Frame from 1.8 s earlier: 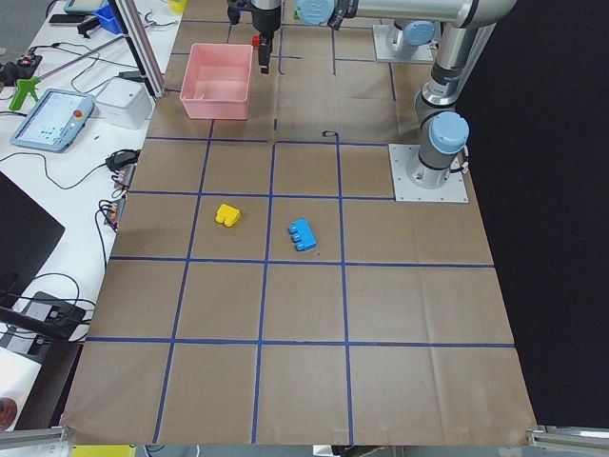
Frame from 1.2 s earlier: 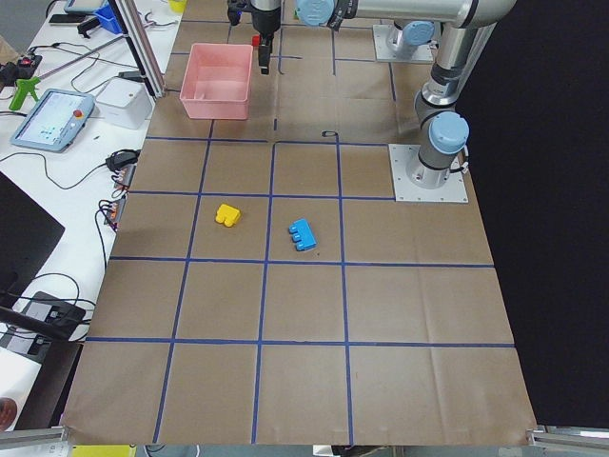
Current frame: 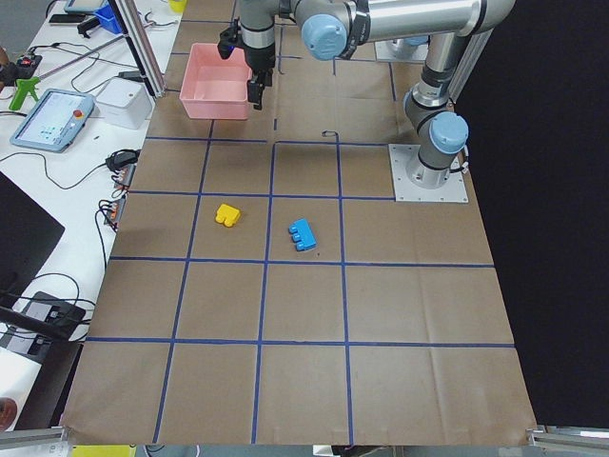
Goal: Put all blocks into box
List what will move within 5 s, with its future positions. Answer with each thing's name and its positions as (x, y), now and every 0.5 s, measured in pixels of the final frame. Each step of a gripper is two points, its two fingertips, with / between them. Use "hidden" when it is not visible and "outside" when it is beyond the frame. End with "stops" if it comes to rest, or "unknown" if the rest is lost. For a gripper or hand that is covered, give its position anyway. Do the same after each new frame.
robot's left gripper: (259, 108)/(268, 87) (284, 176)/(288, 149) (307, 196)/(309, 168) (299, 195)/(319, 173) (291, 198)/(318, 184) (289, 212)/(316, 203) (288, 225)/(313, 216) (288, 229)/(313, 222) (287, 234)/(312, 228) (290, 234)/(313, 228) (292, 237)/(308, 233)
robot's right gripper: outside outside outside outside outside outside outside outside outside (296, 0)/outside (303, 11)/(305, 1)

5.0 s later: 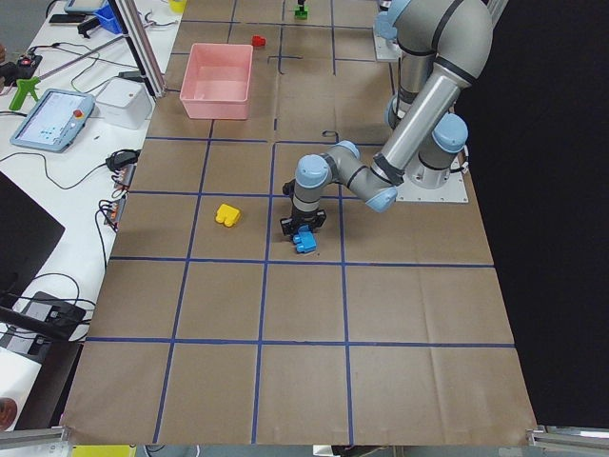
blue block: (304, 238) (290, 228) (270, 205) (239, 158) (223, 114) (215, 70) (220, 83) (224, 95) (226, 99) (226, 99) hidden
robot's left gripper: (292, 237)/(308, 233) (283, 237)/(299, 231) (255, 210)/(268, 199) (228, 165)/(235, 150) (200, 118)/(205, 104) (208, 77)/(211, 65) (217, 85)/(220, 74) (214, 90)/(217, 75) (199, 82)/(202, 64) (192, 118)/(198, 98) (199, 170)/(212, 148)
robot's right gripper: (303, 11)/(305, 1) (303, 11)/(304, 1) (302, 14)/(304, 4) (303, 15)/(304, 6) (304, 14)/(305, 8) outside outside outside outside (255, 6)/outside (232, 39)/(237, 32)

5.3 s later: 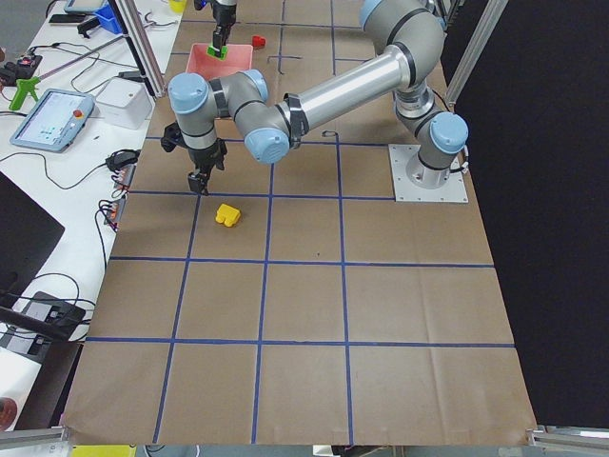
yellow block: (227, 215) (227, 215) (227, 215) (228, 215) (229, 216) (229, 215) (221, 190) (208, 151) (195, 113) (207, 93) (214, 82)
green block: (217, 51) (219, 64) (222, 76) (224, 84) (224, 84) (224, 84) hidden hidden hidden hidden (224, 84)
red block: (258, 41) (258, 41) (258, 41) (258, 41) (258, 41) (258, 41) (257, 38) (255, 33) (253, 28) hidden hidden
robot's left gripper: (206, 195)/(221, 171) (215, 207)/(226, 183) (219, 217)/(230, 194) (221, 222)/(234, 201) (222, 224)/(235, 204) (223, 223)/(234, 207) (214, 217)/(224, 204) (195, 178)/(205, 164) (190, 124)/(196, 111) (208, 85)/(209, 73) (214, 89)/(215, 77)
robot's right gripper: (218, 57)/(223, 50) (214, 61)/(220, 49) (226, 29)/(230, 15) (242, 8)/outside (252, 30)/(254, 17) (255, 45)/(257, 33) (259, 46)/(260, 35) (258, 46)/(259, 40) (254, 32)/(255, 28) (246, 7)/(247, 3) outside

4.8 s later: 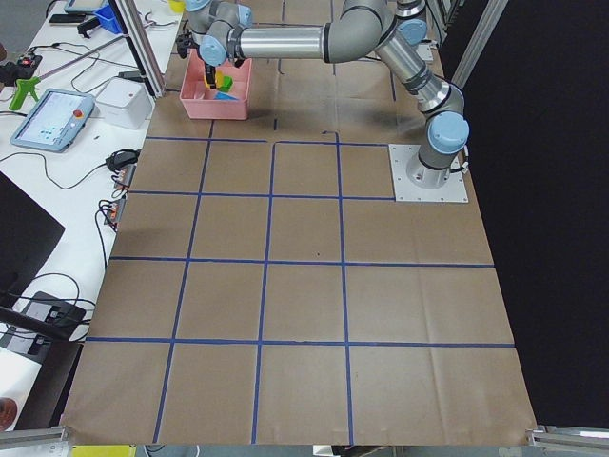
yellow block: (214, 79) (215, 87) (215, 92) stops
red block: hidden hidden hidden hidden (228, 74) (232, 83) (238, 95) stops
robot's left gripper: (214, 88)/(214, 77) (209, 86)/(210, 69) (204, 88)/(206, 70) (240, 86)/(243, 67) (274, 79)/(277, 60) (275, 80)/(280, 62) (272, 81)/(278, 62) stops
robot's right gripper: outside outside (237, 2)/outside (228, 38)/(230, 34) (224, 52)/(228, 46) (224, 49)/(229, 39) (246, 20)/(250, 7) outside outside (296, 1)/outside (297, 2)/outside

